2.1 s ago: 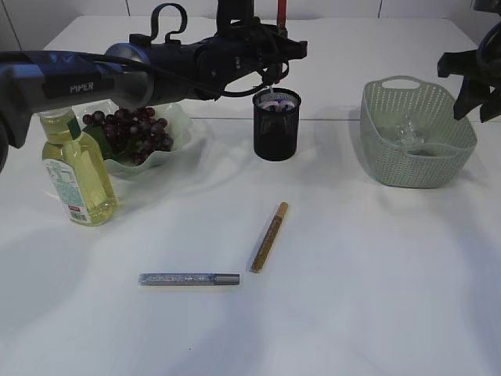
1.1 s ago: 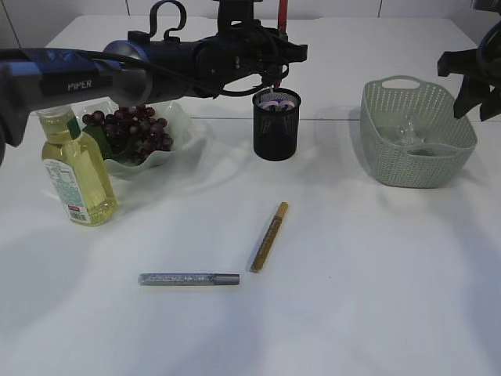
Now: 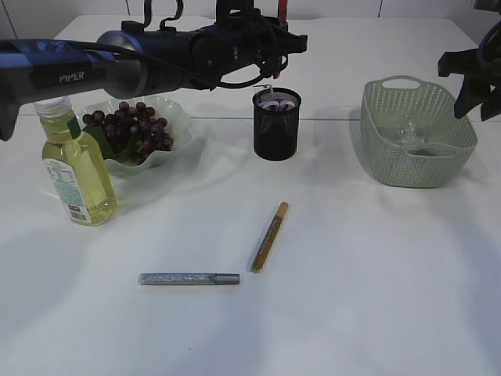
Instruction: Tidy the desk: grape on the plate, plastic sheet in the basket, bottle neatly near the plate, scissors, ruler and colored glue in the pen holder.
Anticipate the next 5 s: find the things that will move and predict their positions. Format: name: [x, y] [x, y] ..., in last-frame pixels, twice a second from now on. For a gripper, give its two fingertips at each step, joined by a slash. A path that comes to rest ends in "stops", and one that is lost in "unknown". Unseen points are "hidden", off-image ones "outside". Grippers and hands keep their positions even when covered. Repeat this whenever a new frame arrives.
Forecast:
red glitter glue pen: [279, 35] [279, 36] [278, 37] [275, 59] [270, 109] [268, 125] stops
robot's left gripper: [283, 33]/[287, 33] [280, 36]/[284, 36] [280, 36]/[285, 36] [279, 36]/[286, 36] [277, 35]/[287, 36] [276, 26]/[287, 26] [264, 4]/[277, 5] outside/[238, 2] [184, 71]/[197, 78] [175, 155]/[186, 165] [174, 188]/[181, 200]
robot's right gripper: [458, 111]/[482, 113] [458, 111]/[482, 113] [458, 111]/[482, 113] [458, 111]/[482, 113] [458, 111]/[482, 113] [458, 111]/[482, 113] [461, 119]/[485, 120] [470, 126]/[496, 129] [465, 128]/[491, 132] stops

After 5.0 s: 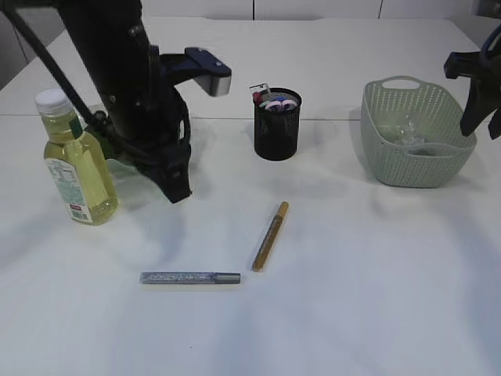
robot's left gripper: [175, 180]/[183, 192] [157, 230]/[163, 249] [195, 239]/[198, 262] [206, 259]/[208, 282] [205, 271]/[207, 294] [197, 264]/[199, 286] [197, 264]/[199, 285] [199, 267]/[201, 287] [198, 273]/[201, 293] [199, 280]/[200, 291] [202, 284]/[203, 286]
robot's right gripper: [465, 129]/[491, 132] [442, 147]/[466, 151] [431, 150]/[454, 154] stops

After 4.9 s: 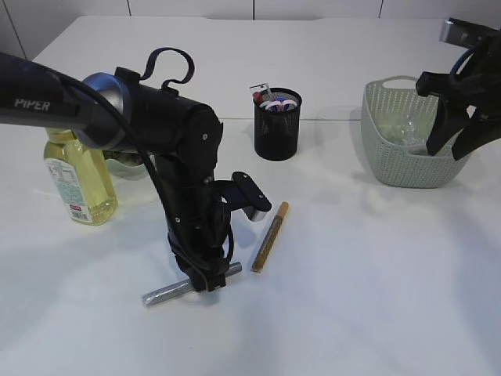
silver glitter glue pen: [192, 284] [194, 245] [178, 219] [147, 162] [132, 95] [188, 43] [239, 19] [267, 10] [278, 35] [280, 43] [279, 44]
robot's left gripper: [202, 285]/[203, 287] [206, 244]/[208, 244] [191, 221]/[193, 222] [139, 199]/[141, 200] [128, 80]/[131, 81] [193, 35]/[195, 36] [242, 8]/[244, 8] outside [282, 27]/[284, 27] [284, 38]/[286, 38] [284, 43]/[286, 43]
robot's right gripper: [431, 150]/[454, 154] [431, 150]/[454, 154] [431, 150]/[454, 154] [436, 151]/[460, 155] [441, 152]/[464, 155] [441, 152]/[464, 155] [445, 153]/[469, 155] [443, 147]/[466, 149] [441, 143]/[464, 146] stops

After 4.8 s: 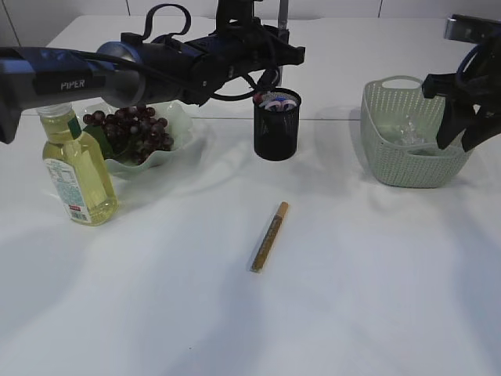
silver glitter glue pen: [281, 44] [276, 45] [271, 46] [269, 45] [271, 41] [271, 39] [271, 38] [271, 37] [271, 43] [271, 79] [272, 116]
robot's left gripper: [284, 39]/[286, 39] [279, 43]/[281, 43] [272, 41]/[274, 41] [272, 44]/[274, 44] [273, 36]/[275, 36] [274, 36]/[276, 36] [274, 32]/[276, 32] [273, 32]/[277, 32] stops

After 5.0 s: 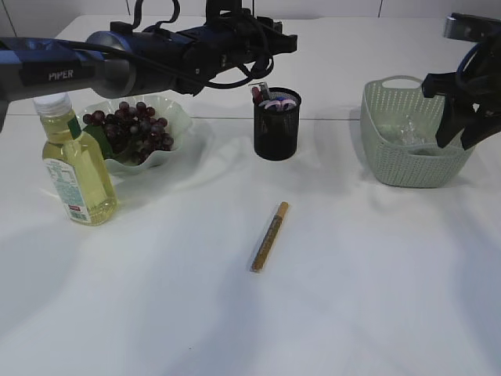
robot's left gripper: [271, 32]/[281, 33] [270, 33]/[281, 34] [255, 20]/[271, 21] [209, 26]/[229, 28] outside outside outside stops
robot's right gripper: [440, 141]/[463, 143] [441, 142]/[463, 144] [444, 129]/[467, 131] [429, 117]/[452, 121] [410, 115]/[432, 121] [350, 126]/[372, 132] [321, 134]/[345, 142] [274, 141]/[298, 150] [243, 202]/[265, 210] [252, 210]/[273, 216] [254, 215]/[274, 219]

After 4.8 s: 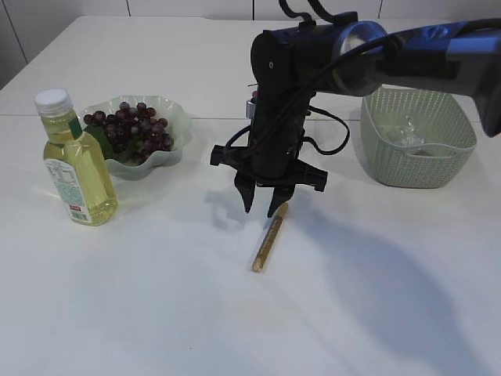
robot's right gripper: [246, 205]/[267, 210] [258, 216]/[279, 220] [261, 218]/[282, 222] [256, 231]/[276, 235] [256, 232]/[276, 236] [258, 232]/[278, 235] stops

